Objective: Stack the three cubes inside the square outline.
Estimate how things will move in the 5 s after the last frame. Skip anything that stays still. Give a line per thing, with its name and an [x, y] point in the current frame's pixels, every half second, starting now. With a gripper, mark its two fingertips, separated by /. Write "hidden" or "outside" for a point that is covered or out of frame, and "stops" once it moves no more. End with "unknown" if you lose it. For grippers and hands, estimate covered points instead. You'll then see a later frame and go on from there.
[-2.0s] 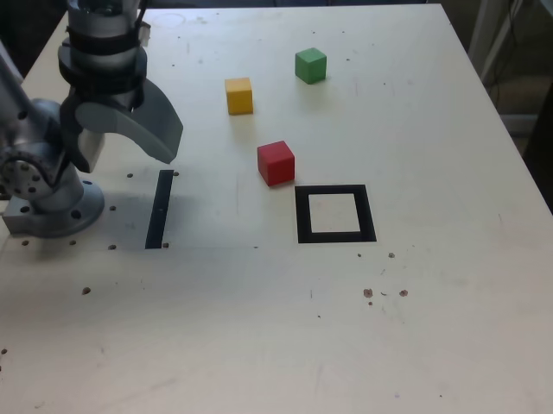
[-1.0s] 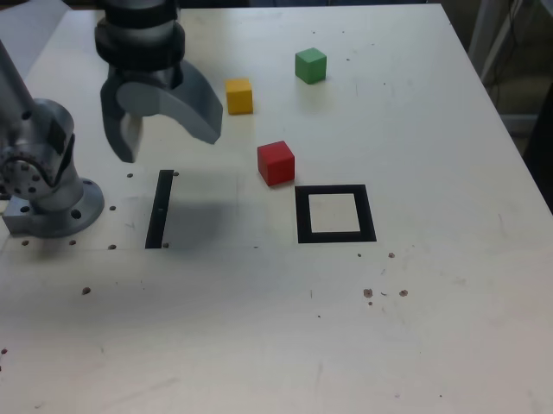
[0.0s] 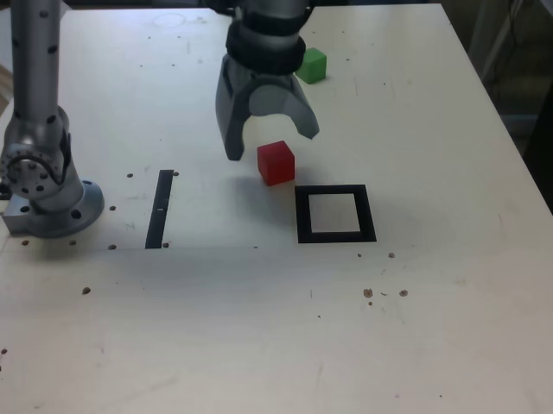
red cube: [276, 163] [276, 163] [276, 163] [278, 164] [279, 153] [308, 180] [322, 195] [327, 200] [332, 205] stops
gripper: [301, 155]/[237, 152] [305, 178]/[248, 178] [296, 176]/[252, 177] [275, 174]/[262, 175] [269, 163]/[267, 163] [303, 187]/[300, 187] [318, 203]/[313, 203] [330, 205]/[320, 205] [363, 212]/[313, 207] [377, 209]/[307, 201] [355, 144]/[285, 135]

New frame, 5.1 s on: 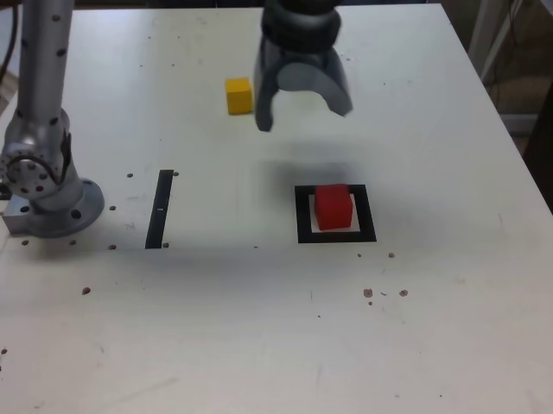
yellow cube: [239, 96] [239, 96] [239, 96] [239, 96] [238, 96] [238, 90] [263, 94] [298, 110] [320, 145] [334, 171] [335, 176]
gripper: [340, 130]/[272, 122] [271, 71]/[210, 67] [264, 94]/[209, 83] [260, 110]/[215, 99] [252, 111]/[224, 105] [239, 108]/[226, 105] [259, 96]/[245, 92] [300, 120]/[283, 116] [318, 160]/[301, 157] [334, 189]/[317, 186] [343, 192]/[316, 186]

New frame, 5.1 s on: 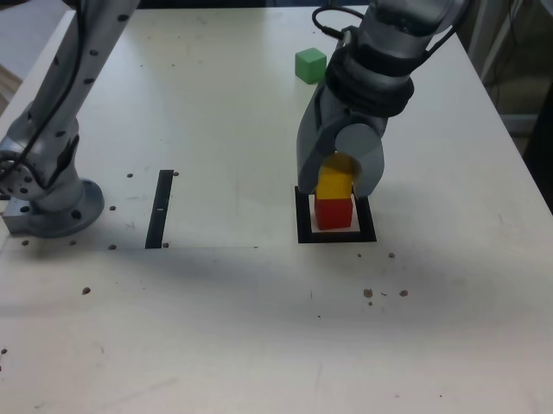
green cube: [311, 66] [311, 66] [311, 66] [311, 66] [311, 66] [311, 66] [311, 66] [311, 66] [311, 66] [310, 62] [324, 47]
gripper: [350, 194]/[315, 186] [358, 200]/[309, 188] [381, 181]/[307, 165] [376, 120]/[305, 108] [359, 66]/[297, 60] [345, 47]/[290, 45] [339, 67]/[289, 64] [328, 77]/[292, 75] [316, 77]/[298, 77] [309, 75]/[301, 75] [321, 59]/[312, 60]

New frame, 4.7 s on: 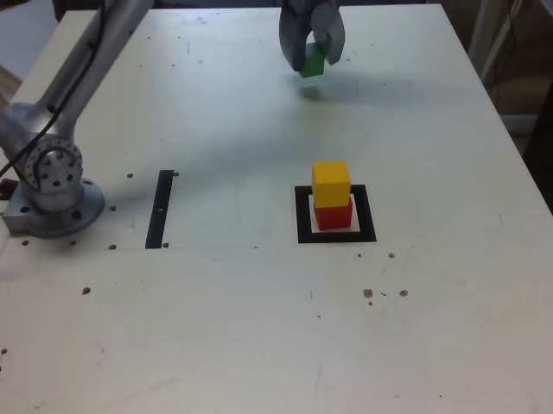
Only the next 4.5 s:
green cube: [310, 59] [334, 39] [320, 81] [311, 121] [318, 149] [323, 151] [334, 159] [338, 160] stops
gripper: [312, 68]/[304, 68] [335, 47]/[325, 47] [320, 85]/[308, 84] [310, 129]/[296, 127] [319, 157]/[305, 154] [326, 159]/[310, 156] [375, 179]/[314, 165] [396, 169]/[316, 152] [340, 138]/[256, 121] [231, 142]/[148, 120]

